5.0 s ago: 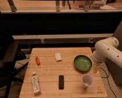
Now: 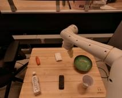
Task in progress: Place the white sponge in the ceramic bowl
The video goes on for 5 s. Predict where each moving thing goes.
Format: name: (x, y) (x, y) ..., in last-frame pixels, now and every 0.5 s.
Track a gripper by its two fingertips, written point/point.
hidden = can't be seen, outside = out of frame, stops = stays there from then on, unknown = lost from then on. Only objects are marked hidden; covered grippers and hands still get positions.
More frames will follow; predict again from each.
robot's right gripper: (69, 55)/(61, 46) (68, 55)/(60, 47) (67, 56)/(59, 48) (66, 57)/(58, 50) (66, 58)/(57, 52) (66, 59)/(57, 53) (65, 59)/(56, 53) stops

